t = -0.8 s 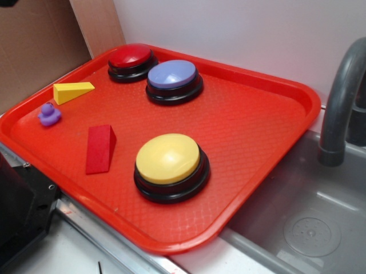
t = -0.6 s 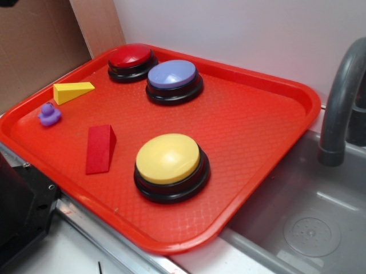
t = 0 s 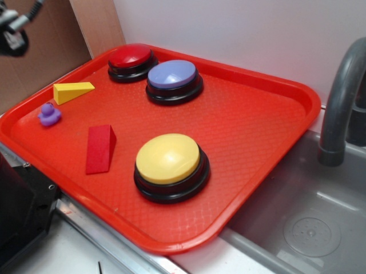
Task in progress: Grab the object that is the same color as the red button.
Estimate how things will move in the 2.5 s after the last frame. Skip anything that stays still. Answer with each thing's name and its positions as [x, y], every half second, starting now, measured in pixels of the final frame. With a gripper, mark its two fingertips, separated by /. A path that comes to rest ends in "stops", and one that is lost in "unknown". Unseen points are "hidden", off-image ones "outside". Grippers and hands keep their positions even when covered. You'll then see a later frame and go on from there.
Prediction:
robot's right gripper: outside/[20, 51] [48, 75]/[93, 74] [82, 111]/[125, 104] [73, 136]/[116, 127] [80, 148]/[123, 142] [93, 153]/[133, 148]

